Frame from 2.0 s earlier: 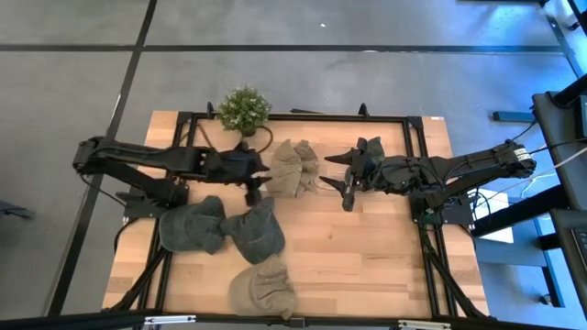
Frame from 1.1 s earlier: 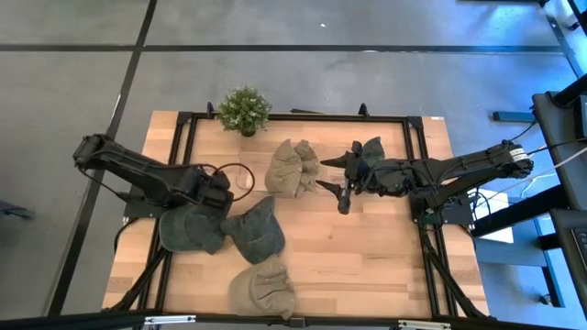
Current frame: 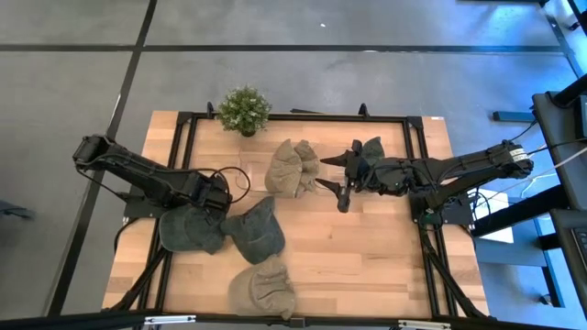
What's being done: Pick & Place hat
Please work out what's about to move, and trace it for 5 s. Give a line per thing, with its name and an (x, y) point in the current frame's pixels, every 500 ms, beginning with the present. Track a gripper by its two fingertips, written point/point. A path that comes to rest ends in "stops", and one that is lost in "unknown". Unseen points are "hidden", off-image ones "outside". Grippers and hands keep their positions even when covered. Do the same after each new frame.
dark grey cap: (193, 226) (193, 226) (195, 222) (197, 218) (218, 210) (250, 199) (283, 189) (284, 189) (285, 190) (290, 189) (315, 179)
robot's left gripper: (206, 196)/(211, 205) (210, 202)/(216, 211) (213, 203)/(214, 204) (207, 198)/(207, 198) (214, 177)/(214, 177) (258, 169)/(258, 169) (285, 173)/(285, 173) (287, 168)/(287, 169) (287, 169)/(287, 169) (285, 166)/(286, 168) (260, 143)/(264, 151)
robot's right gripper: (315, 179)/(320, 161) (315, 175)/(320, 158) (315, 173)/(321, 156) (315, 173)/(321, 156) (315, 174)/(320, 157) (310, 187)/(312, 169) (305, 189)/(306, 174) (305, 195)/(305, 181) (303, 194)/(302, 187) (304, 190)/(304, 188) (325, 174)/(325, 173)

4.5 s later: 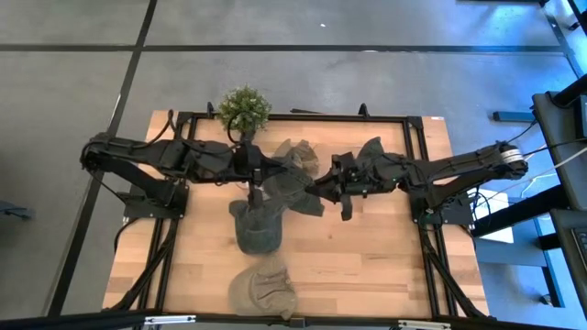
dark grey cap: (290, 189) (315, 179) (337, 171) (344, 171) (348, 164) stops
robot's left gripper: (285, 166)/(286, 168) (260, 143)/(264, 151) (237, 135)/(242, 142) (233, 138)/(238, 145) (234, 138)/(239, 145) (234, 138)/(239, 145) (234, 138)/(239, 145) (233, 139)/(238, 145) (236, 146)/(241, 153) (231, 178)/(235, 184) (224, 196)/(229, 201)
robot's right gripper: (304, 190)/(304, 188) (325, 174)/(325, 173) (340, 159)/(340, 157) (346, 163)/(347, 161) (349, 154)/(350, 152) (351, 156)/(351, 154) (348, 164)/(349, 162) (349, 164)/(352, 160) (351, 152)/(361, 144) (347, 158)/(355, 148) (345, 161)/(352, 152)

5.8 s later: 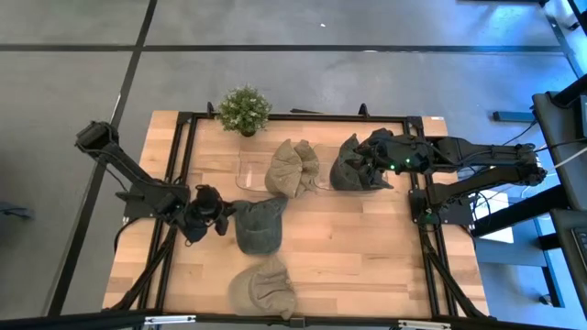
dark grey cap: (258, 225) (258, 225) (258, 225) (257, 224) (256, 224) (255, 224) (263, 226) (274, 227) (281, 228) stops
robot's left gripper: (234, 205)/(237, 209) (235, 200)/(238, 205) (234, 201)/(238, 210) (235, 201)/(240, 210) (233, 208)/(238, 216) (235, 214)/(236, 215) (240, 222)/(240, 223) (262, 207)/(262, 208) (275, 214)/(275, 215) stops
robot's right gripper: (345, 161)/(353, 151) (345, 160)/(352, 150) (345, 158)/(352, 149) (345, 157)/(353, 147) (342, 159)/(350, 149) (339, 162)/(347, 152) (339, 163)/(347, 153) (327, 177)/(328, 166) (310, 191)/(309, 174) (300, 212)/(294, 195) (303, 213)/(298, 205)

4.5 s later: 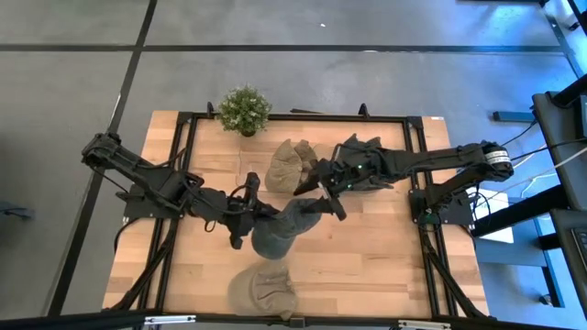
dark grey cap: (283, 227) (283, 228) (284, 229) (285, 226) (289, 223) (302, 206) (322, 181) (338, 162) (343, 157) stops
robot's left gripper: (278, 214)/(278, 216) (278, 214)/(278, 216) (279, 209)/(279, 211) (279, 211)/(279, 213) (279, 211)/(279, 213) (275, 194)/(275, 200) (249, 161)/(253, 171) (242, 154)/(247, 162) stops
robot's right gripper: (300, 212)/(294, 195) (303, 213)/(298, 205) (304, 214)/(300, 208) (303, 213)/(299, 207) (302, 211)/(301, 210) (306, 200)/(305, 198) (323, 174)/(324, 173) (331, 152)/(333, 150) (335, 149)/(336, 148) (336, 144)/(338, 143) (325, 152)/(327, 151)

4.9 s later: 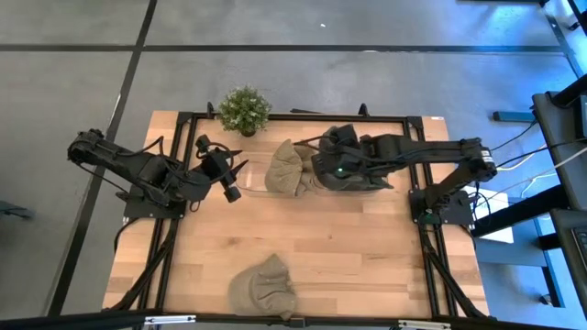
robot's left gripper: (243, 152)/(248, 160) (243, 152)/(248, 160) (245, 156)/(249, 165) (245, 156)/(249, 164) (246, 152)/(250, 160) (248, 156)/(252, 165) (248, 156)/(252, 164) (250, 158)/(254, 166) (261, 182)/(264, 191) (268, 221)/(268, 230) (287, 232)/(286, 247)
robot's right gripper: (327, 149)/(329, 148) (321, 160)/(322, 160) (331, 148)/(333, 148) (325, 146)/(328, 145) (325, 144)/(333, 143) (322, 154)/(334, 147) (316, 170)/(322, 157) (344, 168)/(351, 155) (324, 178)/(331, 165) (317, 216)/(318, 200) (338, 229)/(340, 214)

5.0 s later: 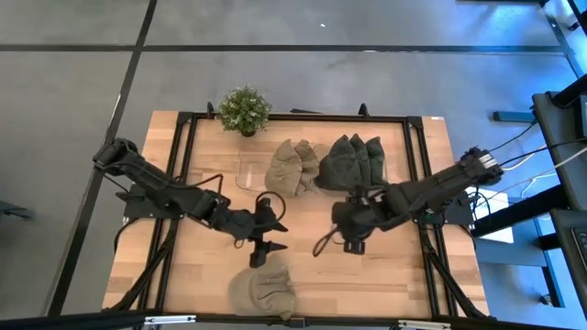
tan cap: (263, 289) (263, 289) (263, 289) (263, 289) (260, 289) (259, 289) (274, 242) (272, 207) (275, 183) (267, 183) (259, 182)
robot's left gripper: (287, 232)/(286, 247) (297, 235)/(295, 250) (293, 255)/(289, 268) (283, 262)/(280, 274) (278, 264)/(276, 271) (271, 268)/(271, 268) (275, 238)/(275, 238) (268, 190)/(268, 190) (264, 171)/(264, 171) (258, 160)/(258, 160) (254, 164)/(254, 165)
robot's right gripper: (338, 229)/(340, 214) (347, 227)/(350, 212) (348, 226)/(351, 211) (348, 226)/(350, 211) (346, 223)/(350, 208) (346, 223)/(349, 208) (345, 219)/(349, 204) (338, 196)/(345, 182) (333, 181)/(342, 169) (329, 175)/(338, 163) (328, 172)/(337, 162)

